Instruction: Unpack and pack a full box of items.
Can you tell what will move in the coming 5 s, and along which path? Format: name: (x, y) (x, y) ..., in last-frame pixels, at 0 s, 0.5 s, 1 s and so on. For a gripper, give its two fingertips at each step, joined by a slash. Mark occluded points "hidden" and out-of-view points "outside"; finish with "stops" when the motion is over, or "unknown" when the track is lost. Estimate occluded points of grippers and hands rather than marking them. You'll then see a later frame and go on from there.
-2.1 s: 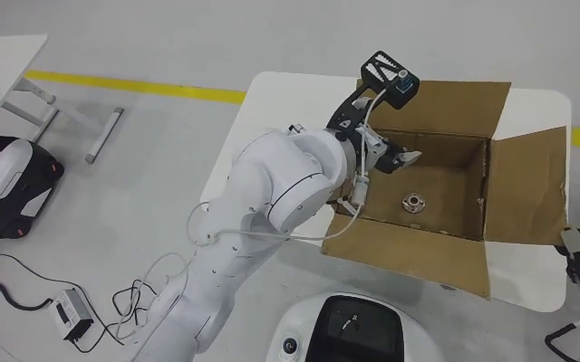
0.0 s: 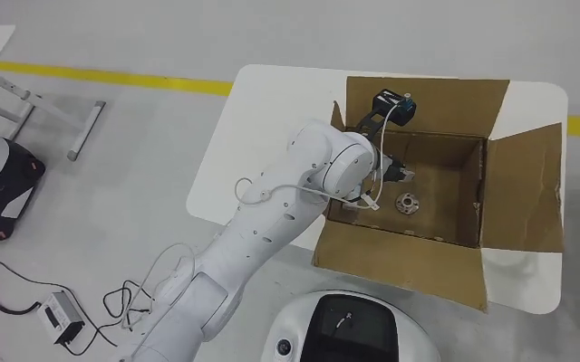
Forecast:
robot's left gripper: (361, 144)/(416, 181) (364, 148)/(419, 183) (357, 169)/(411, 197) (352, 174)/(406, 198) (352, 176)/(405, 199) (347, 178)/(398, 200) (353, 181)/(402, 199) (355, 176)/(409, 195) (360, 179)/(413, 199) stops

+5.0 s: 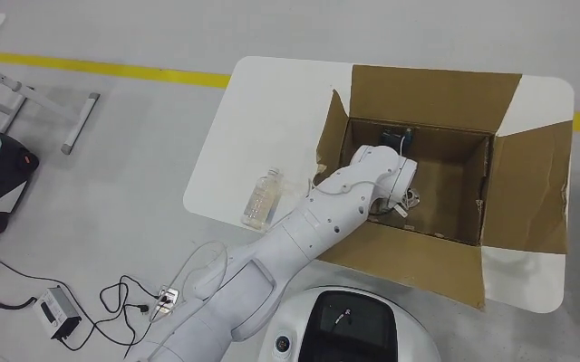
white spray bottle: hidden hidden hidden hidden hidden (400, 149) (401, 145) (405, 138) (409, 102) (371, 81) (361, 91)
robot's left gripper: (365, 178)/(408, 196) (367, 182)/(406, 198) (366, 183)/(409, 202) (384, 190)/(394, 194) (383, 181)/(394, 185) (386, 165)/(398, 170) (390, 158)/(403, 162) (392, 157)/(405, 162) (404, 111)/(419, 116) (357, 98)/(371, 102) (354, 106)/(368, 111)
robot's right gripper: outside outside outside outside outside (561, 238)/outside (525, 233)/(560, 230) (542, 225)/(542, 225) (545, 222)/(545, 222) stops

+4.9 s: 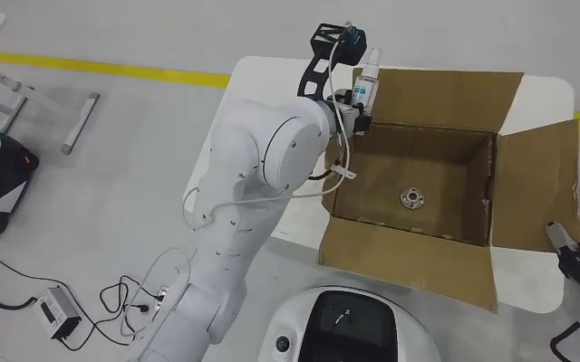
white spray bottle: (364, 92) (350, 88) (330, 88) (297, 113) (293, 154) (294, 166) (293, 177) (292, 188) (291, 199) stops
round metal flange: (412, 198) (412, 198) (412, 198) (412, 198) (414, 198) (420, 199) (422, 200) stops
open cardboard box: (424, 182) (424, 182) (424, 182) (424, 182) (427, 182) (434, 183) (436, 185) (439, 186) stops
robot's left gripper: (354, 106)/(368, 111) (361, 113)/(375, 118) (316, 94)/(329, 99) (286, 124)/(298, 129) (288, 170)/(298, 174) (286, 175)/(296, 179) (289, 178)/(299, 182) (283, 199)/(293, 202) (284, 207)/(293, 211) stops
robot's right gripper: (547, 223)/(547, 223) (547, 223)/(547, 223) (547, 223)/(547, 223) (547, 223)/(547, 223) (551, 221)/(552, 221) (562, 215)/(562, 215) (572, 228)/(576, 228) outside outside outside outside

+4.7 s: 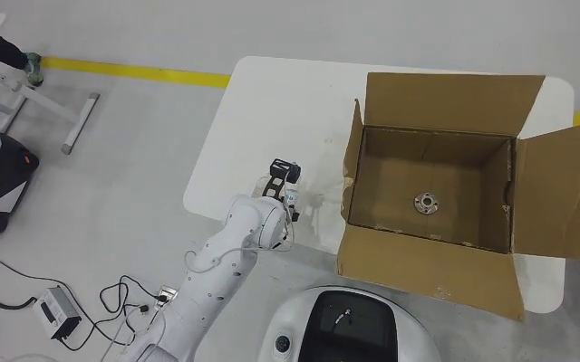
robot's left gripper: (283, 207)/(292, 210) (286, 204)/(295, 208) (271, 192)/(315, 211) (267, 154)/(322, 175) (260, 130)/(321, 152) stops
robot's right gripper: outside outside outside outside (513, 223)/(523, 215) (514, 215)/(515, 214) (458, 194)/(458, 194) (456, 195)/(457, 195) (440, 194)/(441, 194) (433, 193)/(434, 192) (431, 191)/(432, 191)

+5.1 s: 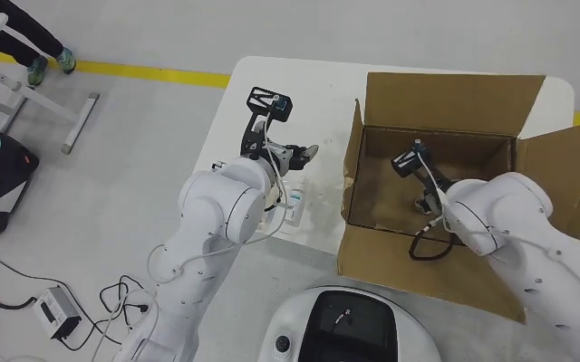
round metal flange: (426, 203) (426, 203) (426, 203) (426, 203) (426, 203) (425, 203) (425, 201) (433, 181) (450, 176) (479, 169) (540, 152)
robot's right gripper: (429, 193)/(430, 192) (425, 197)/(438, 189) (419, 208)/(446, 193) (416, 207)/(439, 194) (414, 210)/(437, 198) (412, 209)/(434, 197) (419, 206)/(427, 201) (424, 181)/(434, 176) (460, 177)/(472, 172) (460, 177)/(473, 172) (544, 147)/(561, 144)

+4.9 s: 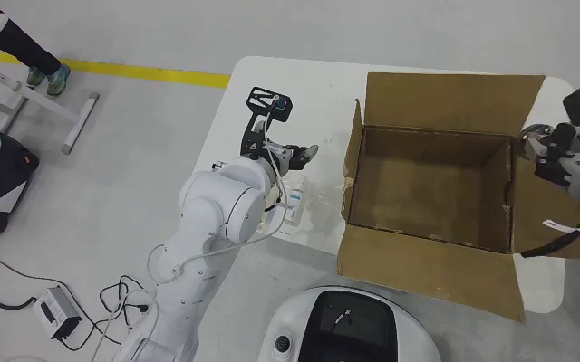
round metal flange: (537, 143) (552, 189) (567, 234) (573, 274) (549, 284) (536, 282) (529, 281) stops
robot's right gripper: (528, 143)/(545, 139) outside outside (572, 277)/outside (547, 284)/(561, 288) (529, 280)/(542, 283) (518, 278)/(540, 283) (524, 266)/(561, 275) outside outside outside

